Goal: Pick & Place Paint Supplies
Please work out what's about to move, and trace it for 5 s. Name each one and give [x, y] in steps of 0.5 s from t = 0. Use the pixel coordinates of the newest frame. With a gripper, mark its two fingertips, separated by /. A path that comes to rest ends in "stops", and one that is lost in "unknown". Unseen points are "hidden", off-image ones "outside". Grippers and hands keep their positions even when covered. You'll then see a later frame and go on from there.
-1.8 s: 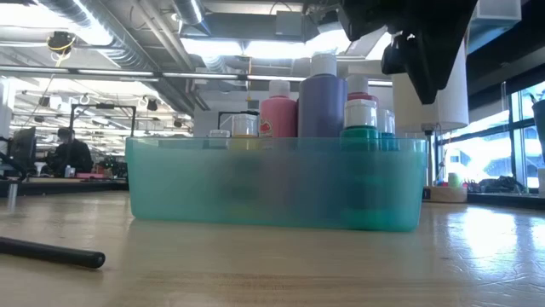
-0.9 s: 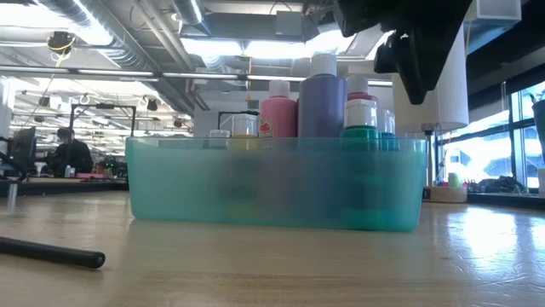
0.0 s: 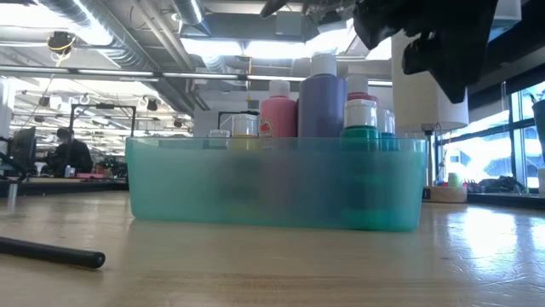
robot's right gripper: [466, 86]/[455, 103] [480, 81]/[465, 102] [452, 10]/[444, 34] outside outside outside outside outside outside outside outside

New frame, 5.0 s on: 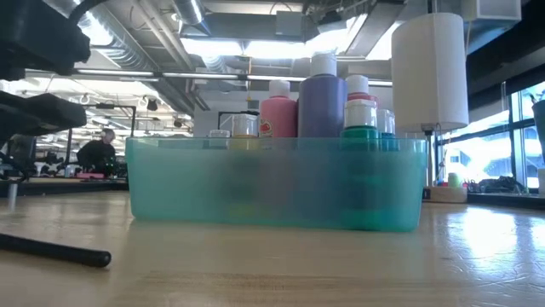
black paintbrush: [53, 251] [47, 253] [63, 246] [80, 238] hidden hidden hidden hidden hidden hidden hidden
robot's left gripper: outside outside outside outside outside outside [173, 2]/[173, 2] outside outside outside outside

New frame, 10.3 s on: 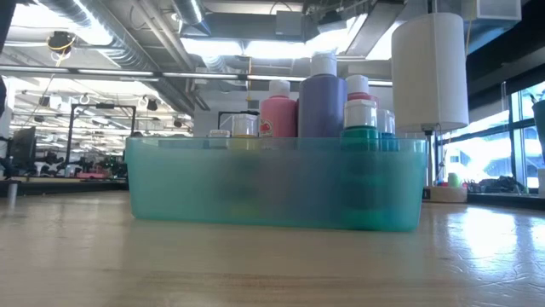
robot's left gripper: outside outside outside/[249, 8] [259, 16]/[258, 23] [287, 6]/[288, 7] outside outside outside outside outside outside
robot's right gripper: outside outside outside outside outside outside outside [531, 31]/[525, 35] outside/[543, 33] outside/[543, 54] outside/[543, 54]

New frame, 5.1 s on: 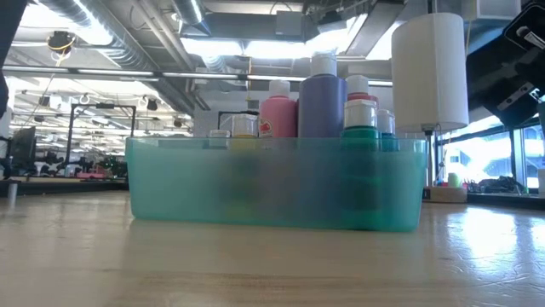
robot's right gripper: outside/[543, 54] outside outside outside outside outside stops

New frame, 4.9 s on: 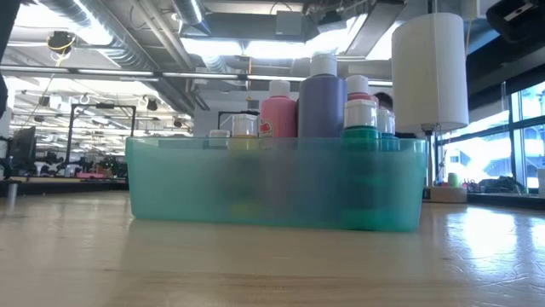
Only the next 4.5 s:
robot's left gripper: outside outside outside outside outside outside outside outside outside [254, 2]/outside

